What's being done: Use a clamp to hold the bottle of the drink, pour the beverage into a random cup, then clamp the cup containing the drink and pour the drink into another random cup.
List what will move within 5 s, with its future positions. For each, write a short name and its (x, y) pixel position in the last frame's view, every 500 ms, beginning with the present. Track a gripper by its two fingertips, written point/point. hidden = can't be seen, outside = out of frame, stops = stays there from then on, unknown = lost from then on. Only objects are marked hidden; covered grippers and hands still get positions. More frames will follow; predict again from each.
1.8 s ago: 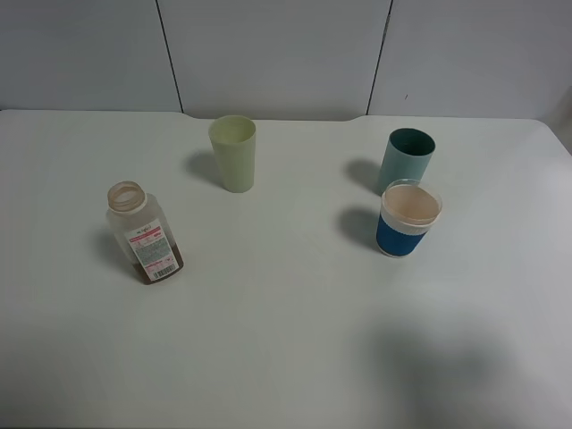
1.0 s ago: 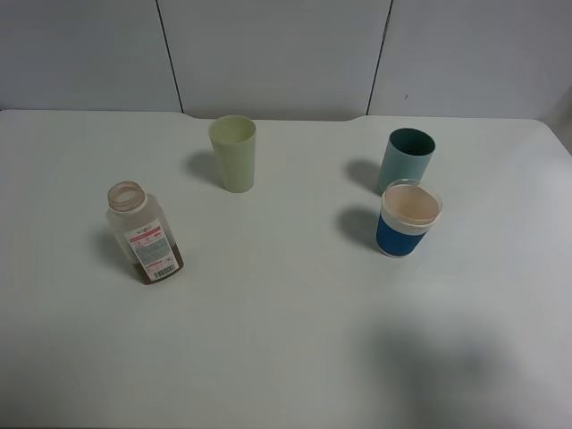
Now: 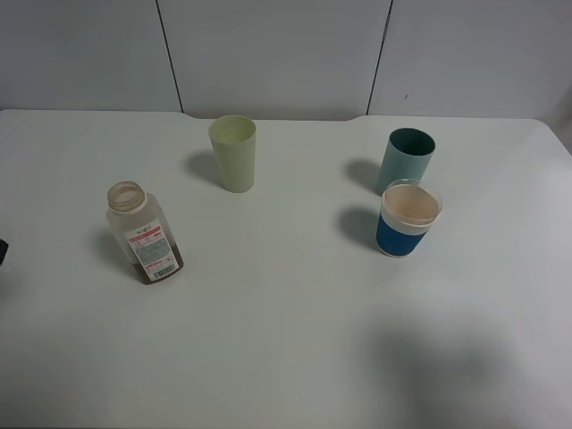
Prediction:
clear plastic drink bottle: (146, 235) (146, 235) (146, 235) (146, 235) (146, 235) (146, 235) (147, 234) (144, 224) (128, 199) (113, 173) (121, 137)
black robot gripper: outside outside (110, 285)/(46, 241) (131, 254)/(61, 220) (149, 255)/(83, 225) (176, 260)/(113, 229) (180, 259)/(127, 231) (162, 244)/(128, 228) (148, 219)/(112, 205) (134, 193)/(97, 182) (139, 162)/(101, 146)

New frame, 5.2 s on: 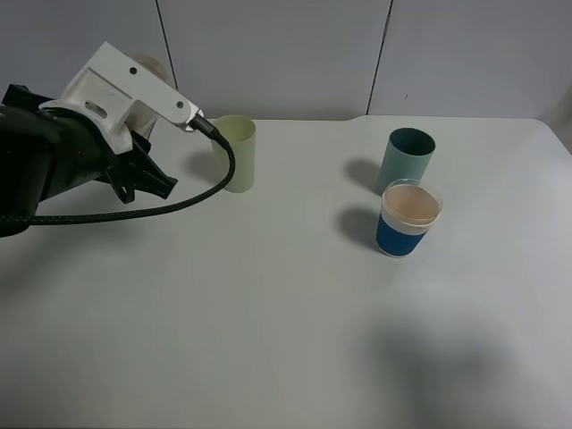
clear plastic drink bottle: (134, 116) (199, 109) (252, 112) (279, 113) (304, 112) (325, 113) (349, 120) (382, 127) (378, 124) (377, 121) (376, 118)
black robot gripper: (148, 145)/(111, 123) (211, 137)/(178, 111) (262, 139)/(232, 109) (288, 138)/(263, 106) (309, 137)/(290, 101) (326, 138)/(312, 97) (346, 144)/(336, 96) (373, 150)/(370, 104) (371, 147)/(370, 102) (369, 143)/(373, 99) (367, 139)/(376, 97)

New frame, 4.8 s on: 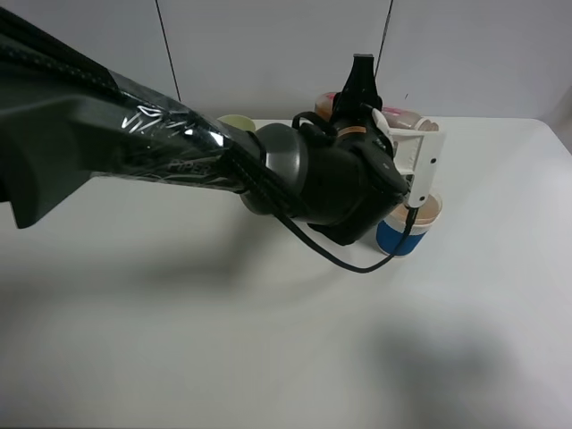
clear plastic drink bottle: (377, 119) (375, 117) (374, 115) (372, 114) (372, 112) (373, 109) (374, 103) (371, 100) (371, 97) (377, 91) (383, 83)
black robot gripper: (368, 140)/(375, 97) (366, 138)/(376, 96) (364, 136)/(377, 94) (362, 133)/(378, 92) (362, 132)/(379, 91) (362, 129)/(380, 88) (362, 122)/(382, 83) (359, 119)/(379, 80) (359, 116)/(379, 77) (363, 110)/(386, 72) (367, 101)/(393, 65)

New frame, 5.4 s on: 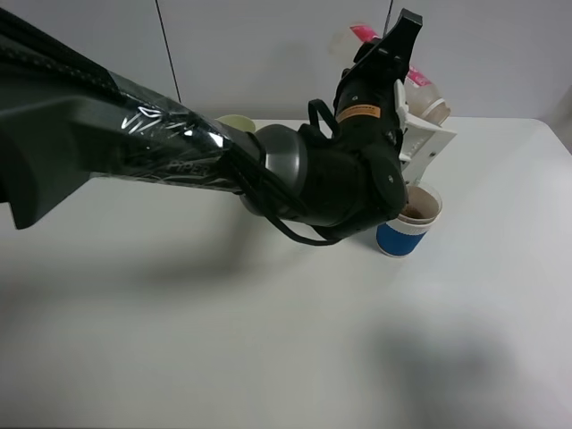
clear plastic drink bottle: (389, 75) (389, 75) (369, 91) (350, 108) (306, 119) (197, 118) (129, 137) (112, 164) (104, 172) (96, 180) (103, 193)
black robot gripper: (372, 93)/(399, 58) (372, 94)/(396, 57) (357, 115)/(359, 68) (343, 135)/(321, 79) (309, 151)/(268, 99) (223, 152)/(176, 133) (163, 166)/(116, 155) (140, 190)/(97, 178) (130, 196)/(89, 183) (120, 202)/(81, 189) (125, 214)/(89, 199)

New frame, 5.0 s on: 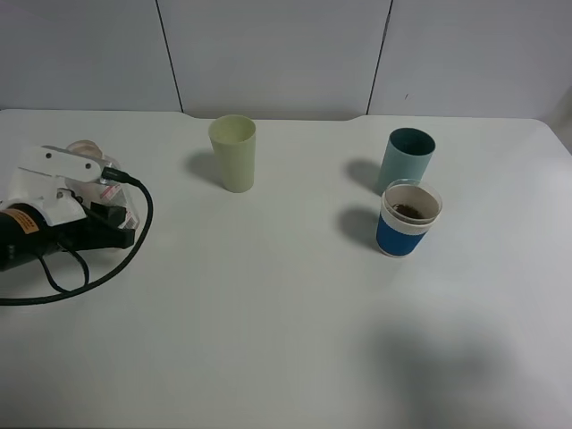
clear plastic drink bottle: (103, 193) (107, 198) (114, 203) (116, 202) (120, 203) (121, 205) (122, 207) stops
black robot gripper: (125, 214)/(88, 198) (128, 219)/(92, 203) (134, 222)/(99, 206) (137, 220)/(101, 205) (140, 220)/(104, 206) (145, 221)/(103, 204) (155, 223)/(99, 198) (156, 221)/(90, 193) (120, 201)/(51, 182) (66, 170)/(4, 161) outside

